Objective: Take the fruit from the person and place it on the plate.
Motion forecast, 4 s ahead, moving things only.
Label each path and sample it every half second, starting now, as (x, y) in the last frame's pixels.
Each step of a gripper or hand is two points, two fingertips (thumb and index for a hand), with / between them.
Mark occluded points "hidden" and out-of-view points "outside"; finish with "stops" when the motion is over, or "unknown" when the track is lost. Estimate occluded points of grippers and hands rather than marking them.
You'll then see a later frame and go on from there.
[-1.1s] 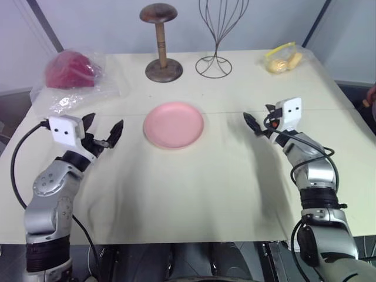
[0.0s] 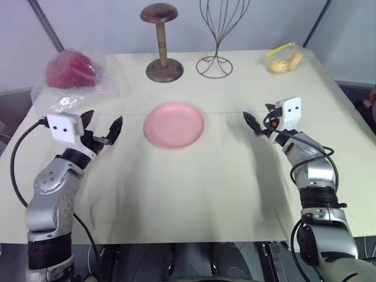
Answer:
red-orange toy strawberry: hidden (351, 60) (176, 65) (171, 72) (176, 72) (174, 79) (170, 84) (174, 107) (188, 111)
left gripper: (93, 110)/(122, 116) (94, 109)/(122, 115) (94, 109)/(122, 115) (95, 109)/(122, 116) (138, 83)/(163, 96) (160, 81)/(182, 92) (164, 91)/(177, 94) (164, 111)/(176, 116) (163, 117)/(182, 122)
right gripper: (243, 112)/(266, 105) (243, 112)/(266, 105) (242, 117)/(263, 108) (238, 145)/(250, 125) (229, 140)/(241, 119) stops
person's hand: (371, 103)/(375, 102) (364, 52)/(340, 57) (184, 62)/(162, 57) (178, 69)/(159, 62) (184, 69)/(164, 63) (182, 76)/(162, 70) (207, 81)/(190, 76) (330, 98)/(322, 95) (370, 109)/(365, 105)

